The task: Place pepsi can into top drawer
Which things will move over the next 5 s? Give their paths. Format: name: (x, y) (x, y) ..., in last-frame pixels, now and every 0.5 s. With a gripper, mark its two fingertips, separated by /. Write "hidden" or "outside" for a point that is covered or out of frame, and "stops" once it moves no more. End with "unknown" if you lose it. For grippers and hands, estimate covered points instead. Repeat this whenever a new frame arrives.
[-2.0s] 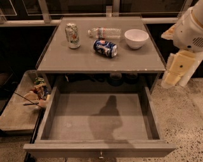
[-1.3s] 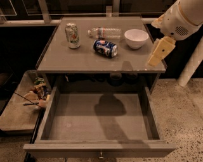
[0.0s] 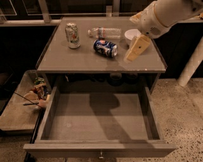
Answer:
robot gripper with yellow fingers: (128, 61)/(126, 56) (122, 56)/(120, 51) (116, 52)/(115, 47) (110, 47)/(109, 42) (105, 45)/(104, 39) (103, 48)/(102, 42) (101, 52)/(101, 45) (99, 54)/(99, 47) (97, 55)/(96, 48) (96, 56)/(94, 49) (96, 57)/(93, 50)

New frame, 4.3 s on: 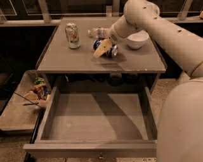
blue pepsi can: (105, 48) (105, 48) (105, 48) (105, 48) (105, 48) (107, 47) (112, 45) (120, 46) (122, 52) (121, 59) (119, 65)
robot gripper with yellow fingers: (96, 56)/(94, 49) (96, 56)/(93, 50) (96, 57)/(93, 50) (97, 55)/(94, 50) (98, 54)/(95, 49) (99, 53)/(97, 48) (105, 50)/(103, 45) (111, 51)/(111, 45) (113, 56)/(113, 48) (111, 62)/(113, 53) (110, 68)/(112, 58)

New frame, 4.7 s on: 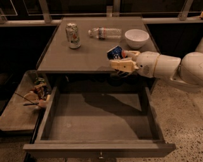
blue pepsi can: (120, 61) (119, 67) (117, 73) (124, 82) (124, 88) (119, 96) (113, 110) (114, 114) (116, 112) stops
robot gripper with yellow fingers: (111, 64)/(113, 54) (109, 71)/(111, 60) (108, 77)/(109, 66) (114, 87)/(115, 76) (115, 93)/(115, 82) (110, 101)/(110, 90) (104, 115)/(104, 105) (105, 118)/(105, 109) (108, 117)/(108, 108) (109, 116)/(110, 107) (109, 116)/(110, 107)

